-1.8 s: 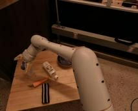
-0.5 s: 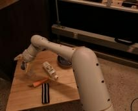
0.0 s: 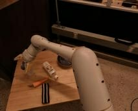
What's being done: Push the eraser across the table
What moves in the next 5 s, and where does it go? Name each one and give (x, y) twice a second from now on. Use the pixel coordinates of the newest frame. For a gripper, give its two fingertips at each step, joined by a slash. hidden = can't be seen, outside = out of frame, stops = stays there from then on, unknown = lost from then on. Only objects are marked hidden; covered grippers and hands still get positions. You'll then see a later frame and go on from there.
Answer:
robot's right gripper: (24, 73)/(14, 61) (25, 73)/(15, 61) (34, 68)/(20, 60) (36, 67)/(21, 60) (40, 70)/(22, 67) (43, 72)/(24, 69) (38, 73)/(19, 73) (42, 73)/(23, 73) (57, 77)/(39, 76) (61, 80)/(52, 80) (58, 85)/(57, 85)

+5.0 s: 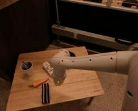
black and white striped eraser: (46, 93) (46, 93) (46, 93) (46, 93) (46, 93) (46, 93) (46, 93) (46, 93) (46, 93) (44, 94) (41, 95)
robot's right gripper: (58, 85)/(57, 85) (57, 89)/(56, 89) (59, 89)/(53, 90) (58, 88)/(43, 89) (60, 88)/(44, 91) (62, 87)/(48, 91) (59, 90)/(54, 91) (54, 91)/(53, 91) (52, 92)/(51, 92) (50, 92)/(49, 92) (46, 93)/(45, 93)

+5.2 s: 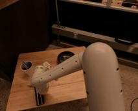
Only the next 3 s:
black and white striped eraser: (39, 95) (36, 97) (32, 99) (28, 101) (23, 103) (20, 106) (20, 107)
robot's right gripper: (44, 93)/(43, 94) (40, 95)/(39, 95) (36, 96)/(35, 97) (32, 98)/(31, 99) (26, 101)/(25, 102) (22, 104)/(20, 105) (17, 107)/(15, 108)

